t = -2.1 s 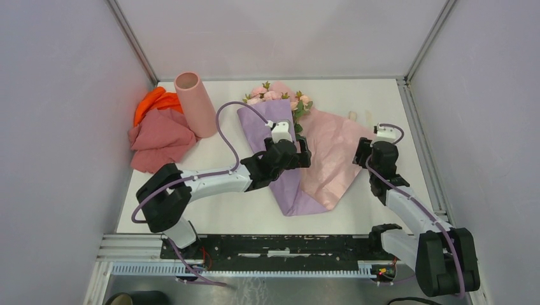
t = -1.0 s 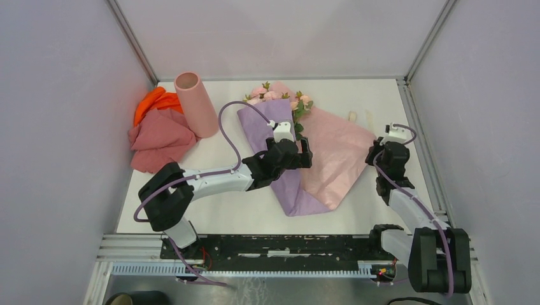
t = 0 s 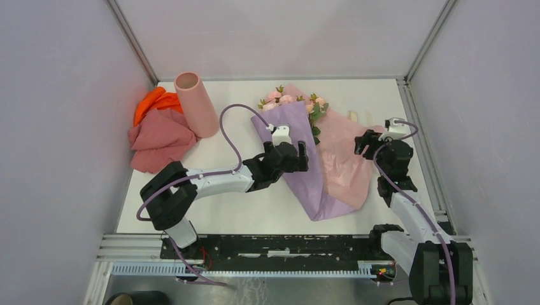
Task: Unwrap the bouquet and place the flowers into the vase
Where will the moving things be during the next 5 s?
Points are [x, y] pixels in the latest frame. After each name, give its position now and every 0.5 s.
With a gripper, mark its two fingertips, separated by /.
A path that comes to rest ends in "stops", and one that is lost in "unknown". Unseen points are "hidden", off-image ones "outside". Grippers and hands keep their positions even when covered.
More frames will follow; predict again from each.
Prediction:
pink and purple wrapping paper: [321, 154] [326, 151] [331, 135] [331, 131] [326, 132] [313, 135] [311, 136] [311, 136] [310, 137] [310, 141] [310, 143]
pink flower stem with two large blooms: [299, 135] [299, 133] [300, 118] [299, 115] stops
pink flower stem with bud: [311, 138] [311, 136] [313, 123] [312, 120] stops
pale peach flower stem: [305, 137] [305, 136] [307, 123] stops
leafy light pink flower stem: [293, 145] [293, 143] [296, 130] stops
flower stem with small peach bloom: [318, 144] [319, 142] [321, 129] [320, 126] stops
cream ribbon: [359, 120] [359, 120] hidden hidden [384, 159] stops
robot's left gripper: [284, 158]/[307, 158] [289, 160]/[310, 159] [294, 140]/[313, 137] [285, 133]/[306, 129] [255, 115]/[278, 107] [259, 128]/[282, 122] [271, 137]/[293, 133] [281, 147]/[301, 144] [301, 181]/[321, 183] [300, 195]/[319, 197] [292, 198]/[313, 201]
robot's right gripper: [355, 137]/[371, 139] [340, 154]/[354, 154] [334, 146]/[347, 146] [309, 141]/[322, 139] [272, 156]/[284, 149] [283, 162]/[295, 155] [298, 164]/[312, 157] [311, 178]/[324, 172] [329, 166]/[344, 162] [324, 144]/[340, 141] [309, 124]/[319, 121]

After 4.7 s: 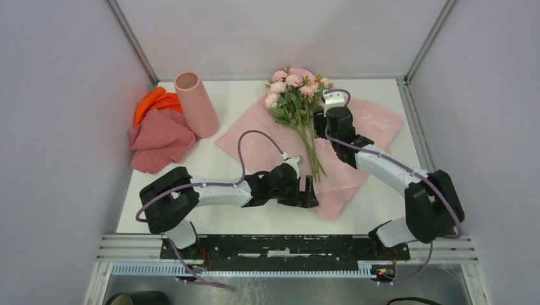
pink flower stem with two large blooms: [297, 115] [297, 115] [297, 115] [296, 115] [294, 110] [293, 107] [291, 106] [288, 108] [288, 110] [287, 109] [271, 96]
robot's left gripper: [298, 201]/[317, 204] [275, 178]/[296, 176] [260, 169]/[280, 164] [257, 174]/[278, 170] [258, 174]/[279, 169] [265, 152]/[283, 146] [299, 129]/[309, 123] [303, 122]/[311, 117] [306, 121]/[310, 119] [306, 122]/[308, 120] [307, 123]/[307, 123]
robot's right gripper: [317, 124]/[333, 121] [305, 127]/[311, 125] [303, 130]/[309, 128] [304, 133]/[304, 133] [305, 126]/[305, 126] [310, 123]/[310, 123] [307, 129]/[307, 129] [305, 131]/[305, 131] [306, 134]/[306, 134] [307, 134]/[307, 134] [303, 135]/[311, 131]

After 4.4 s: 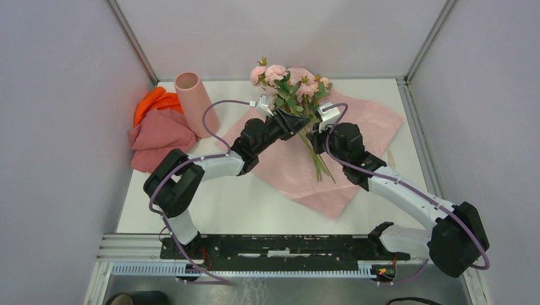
pink flower stem with two large blooms: [289, 110] [273, 98] [257, 86] [241, 74] [217, 44] [188, 13] [156, 2] [153, 14] [160, 44] [161, 67] [160, 71]
robot's left gripper: [306, 122]/[309, 119] [307, 122]/[307, 122] [294, 117]/[294, 117] [264, 99]/[264, 99] [237, 84]/[237, 84] [195, 33]/[195, 33] [153, 18]/[153, 18] [163, 33]/[163, 33] [173, 52]/[173, 51] [170, 63]/[183, 57] [164, 78]/[179, 68]
robot's right gripper: [307, 134]/[307, 134] [306, 135]/[308, 133] [300, 120]/[314, 113] [296, 125]/[310, 119] [305, 132]/[318, 127] [310, 141]/[323, 136] stops

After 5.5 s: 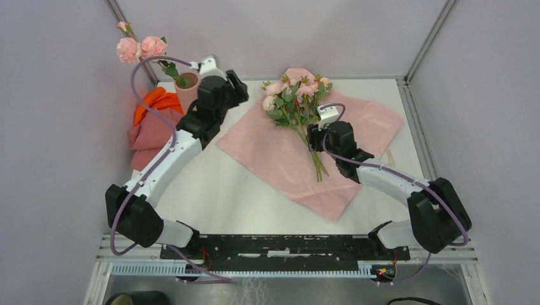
pink flower stem with bud: [310, 120] [310, 120] [310, 121] [310, 121] [310, 121] [310, 110] [308, 103] [303, 106] [300, 107] [300, 106] [274, 72]
robot's left gripper: [230, 91]/[244, 85] [252, 127]/[270, 120] [256, 128]/[275, 121] [259, 128]/[278, 121] [260, 129]/[279, 123] [264, 127]/[282, 120] [281, 113]/[296, 108] [300, 104]/[309, 99] [303, 104]/[309, 100] [308, 101]/[308, 101] [298, 87]/[298, 87]
robot's right gripper: [307, 136]/[319, 131] [298, 122]/[304, 119] [302, 127]/[309, 124] [308, 126]/[311, 125] [310, 127]/[310, 127] [311, 116]/[311, 116] [310, 112]/[310, 112] [303, 113]/[303, 113] [303, 114]/[303, 114] [302, 116]/[302, 116] [310, 105]/[319, 101]

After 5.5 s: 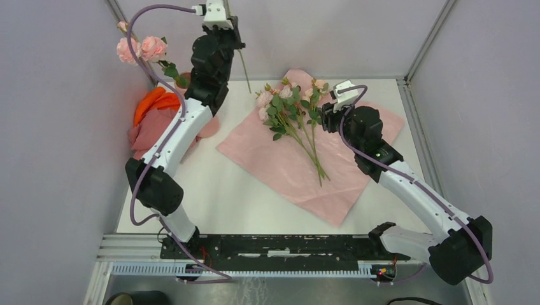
pink flower stem with bud: [228, 13] [200, 7] [177, 5] [167, 15] [173, 40] [179, 56] [184, 65] [192, 71] stops
pale peach flower stem: [300, 126] [300, 126] [300, 126] [300, 126] [300, 126] [300, 126] [300, 126] [300, 126] [301, 126] [300, 115] [299, 90]
robot's left gripper: [235, 17]/[235, 17] outside outside outside [177, 27]/[177, 27] [170, 44]/[197, 38] [177, 57]/[202, 48] [188, 68]/[212, 59] [194, 68]/[218, 61] [202, 66]/[224, 59] [232, 61]/[248, 56]
robot's right gripper: [319, 109]/[329, 105] [320, 113]/[329, 109] [319, 113]/[327, 109] [317, 113]/[325, 109] [316, 114]/[324, 110] [316, 114]/[324, 110] [311, 124]/[319, 120] [301, 126]/[307, 123] [300, 128]/[305, 126] [303, 127]/[303, 127] [302, 99]/[302, 99]

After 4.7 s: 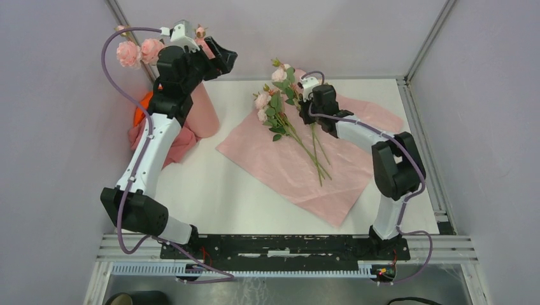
pale peach flower stem: [300, 105] [299, 76] [296, 72] [299, 70] [304, 67] [309, 64] [310, 69] [314, 97] [309, 92] [308, 86] [308, 79]
robot's left gripper: [216, 60]/[235, 54] [253, 71]/[268, 67] [292, 86]/[304, 85] [300, 89]/[310, 88] [301, 88]/[313, 87] [302, 84]/[314, 83] [301, 83]/[313, 81] [290, 55]/[303, 54] [291, 63]/[303, 60] [301, 73]/[312, 71] [307, 81]/[318, 79]
robot's right gripper: [301, 113]/[301, 113] [303, 91]/[303, 91] [300, 88]/[300, 88] [302, 89]/[302, 89] [308, 87]/[308, 87] [309, 82]/[309, 82] [311, 83]/[311, 83] [313, 112]/[313, 112] [312, 104]/[312, 104] [309, 101]/[309, 101] [314, 92]/[314, 92]

